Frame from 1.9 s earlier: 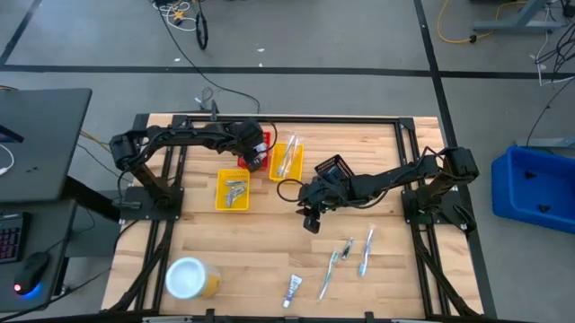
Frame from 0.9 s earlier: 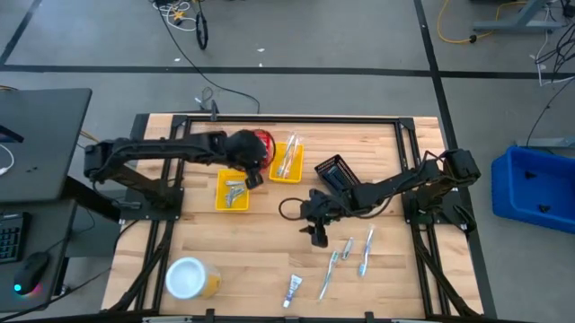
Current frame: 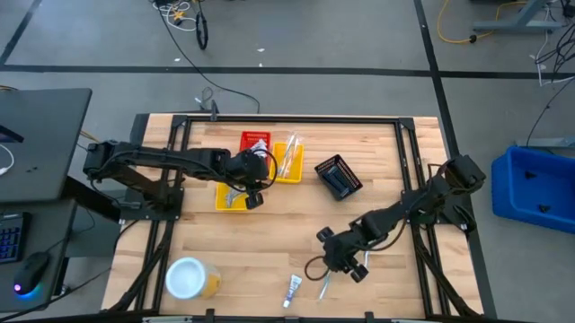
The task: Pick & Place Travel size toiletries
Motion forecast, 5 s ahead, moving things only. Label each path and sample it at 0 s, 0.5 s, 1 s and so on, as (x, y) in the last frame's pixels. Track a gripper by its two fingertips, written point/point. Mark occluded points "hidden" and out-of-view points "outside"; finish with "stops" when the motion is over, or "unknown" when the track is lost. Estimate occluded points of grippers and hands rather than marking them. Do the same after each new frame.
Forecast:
green wrapped toothbrush: (328, 275) (328, 275) (325, 270) (313, 241) (297, 183) (288, 150) (288, 155) stops
robot's left gripper: (266, 180)/(268, 185) (266, 180)/(268, 185) (266, 179)/(267, 184) (253, 159)/(255, 165) (250, 155)/(252, 160) (250, 155)/(252, 160) (250, 155)/(252, 160) (249, 155)/(252, 160) (251, 157)/(253, 163) (258, 170)/(259, 176) (265, 183)/(266, 189)
robot's right gripper: (333, 270)/(325, 261) (333, 273)/(325, 265) (326, 268)/(323, 264) (312, 240)/(311, 239) (288, 156)/(289, 155) (291, 152)/(292, 151) (286, 156)/(291, 153) (280, 160)/(285, 154) (275, 198)/(276, 191) (285, 221)/(285, 215) (293, 231)/(292, 225)

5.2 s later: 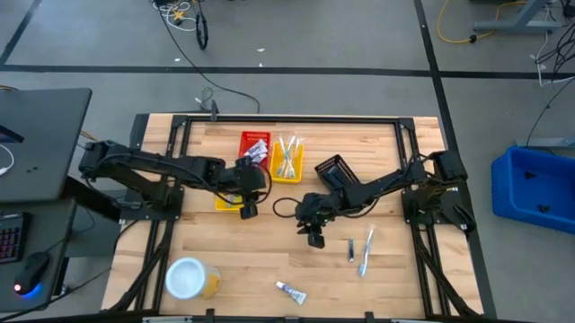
silver nail clipper: (350, 249) (350, 249) (350, 249) (350, 249) (352, 250) (347, 243) (327, 219) (302, 185) (287, 183) (280, 183) (277, 182)
robot's left gripper: (266, 187)/(266, 193) (271, 194)/(272, 199) (271, 194)/(271, 199) (271, 194)/(271, 199) (271, 194)/(271, 199) (271, 194)/(271, 199) (279, 192)/(279, 198) (267, 180)/(268, 186) (269, 182)/(269, 188) (272, 185)/(272, 193) (272, 181)/(272, 195)
robot's right gripper: (298, 233)/(298, 227) (330, 233)/(332, 227) (345, 244)/(354, 239) (348, 246)/(358, 243) (349, 247)/(357, 244) (353, 245)/(355, 244) (320, 208)/(321, 207) (302, 175)/(303, 173) (289, 178)/(290, 176) (282, 179)/(282, 177) (279, 179)/(280, 176)

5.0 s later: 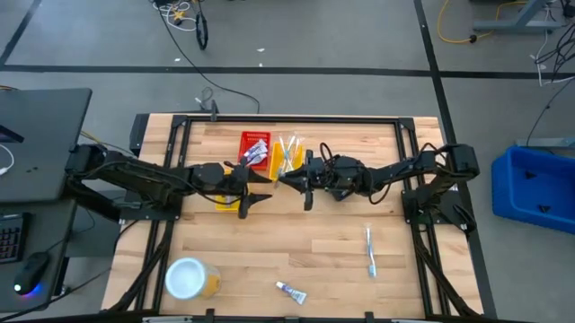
silver nail clipper: (277, 182) (270, 182) (263, 182) (257, 184) (242, 186) hidden (235, 183) hidden (234, 183) stops
robot's left gripper: (272, 181)/(272, 195) (272, 179)/(273, 193) (272, 183)/(272, 186) (267, 187)/(268, 190) (234, 187)/(236, 190) (230, 194)/(233, 197) (237, 189)/(241, 195) (266, 194)/(267, 202) (284, 232)/(282, 241) (282, 256)/(279, 266) (289, 272)/(284, 284)
robot's right gripper: (279, 179)/(280, 176) (268, 180)/(268, 178) (268, 178)/(268, 176) (268, 177)/(269, 170) (271, 177)/(273, 168) (271, 177)/(273, 170) (273, 179)/(275, 172) (274, 181)/(275, 174) (271, 197)/(271, 192) (275, 231)/(273, 226) (280, 238)/(279, 233)

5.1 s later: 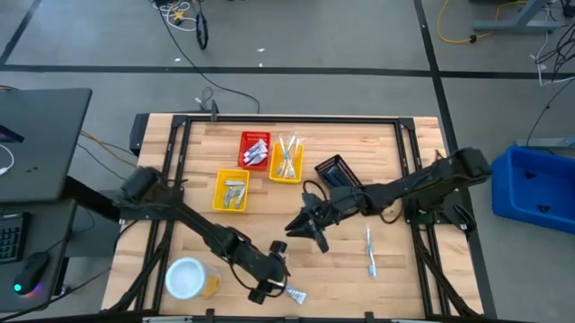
small toothpaste tube: (292, 293) (292, 293) (292, 293) (292, 293) (294, 289) (295, 264) (290, 209) hidden hidden hidden hidden
robot's left gripper: (290, 277)/(285, 289) (287, 284)/(282, 295) (284, 282)/(280, 293) (283, 284)/(280, 291) (283, 284)/(281, 289) (286, 268)/(285, 273) (278, 199)/(279, 203) (254, 151)/(255, 154) (241, 153)/(243, 156) (252, 150)/(256, 156) (263, 147)/(267, 154)
robot's right gripper: (286, 236)/(284, 231) (324, 250)/(325, 245) (348, 252)/(351, 248) (351, 251)/(353, 247) (351, 251)/(353, 247) (351, 251)/(353, 247) (349, 252)/(352, 249) (349, 252)/(352, 248) (347, 250)/(350, 246) (345, 245)/(347, 240) (367, 247)/(371, 243)

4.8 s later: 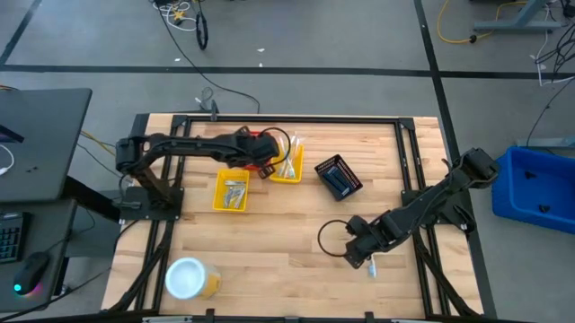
blue wrapped toothbrush: (370, 251) (370, 251) (371, 250) (375, 249) (349, 242) (324, 239) (315, 230) (312, 228) (310, 228) (297, 224) (280, 185)
robot's left gripper: (259, 147)/(263, 153) (267, 158)/(270, 165) (270, 194)/(271, 202) (270, 203)/(271, 211) (279, 206)/(280, 214) (291, 220)/(290, 228) (298, 220)/(296, 235) (301, 219)/(298, 232) (300, 222)/(299, 227) (296, 223)/(296, 225) (294, 177)/(295, 179)
robot's right gripper: (357, 249)/(360, 246) (371, 243)/(379, 239) (368, 243)/(377, 240) (372, 241)/(373, 240) (333, 240)/(334, 238) (311, 238)/(311, 236) (302, 227)/(302, 224) (297, 223)/(297, 221) (297, 223)/(297, 221) (301, 222)/(302, 215) (310, 220)/(313, 211)

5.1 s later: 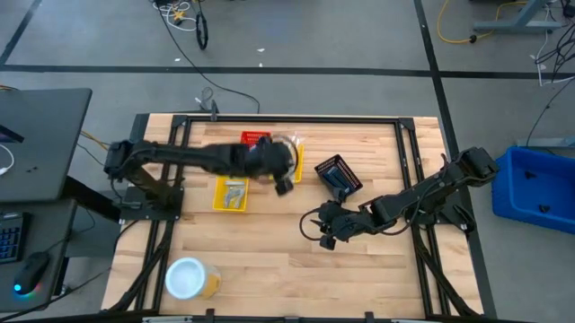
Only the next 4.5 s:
blue wrapped toothbrush: (278, 176) (287, 157) stops
robot's left gripper: (293, 164)/(294, 166) (284, 140)/(285, 142) (281, 145)/(283, 147) (278, 141)/(282, 144) (279, 144)/(283, 150) (266, 152)/(267, 152) (244, 149)/(244, 150) (221, 159)/(221, 160) (207, 164)/(207, 165) (210, 174)/(210, 175)
robot's right gripper: (311, 220)/(314, 211) (313, 219)/(315, 211) (315, 220)/(316, 212) (315, 220)/(316, 212) (311, 219)/(313, 211) (302, 222)/(302, 221) (325, 197)/(325, 197) (347, 180)/(347, 180) (359, 185)/(359, 185) (361, 188)/(361, 188)

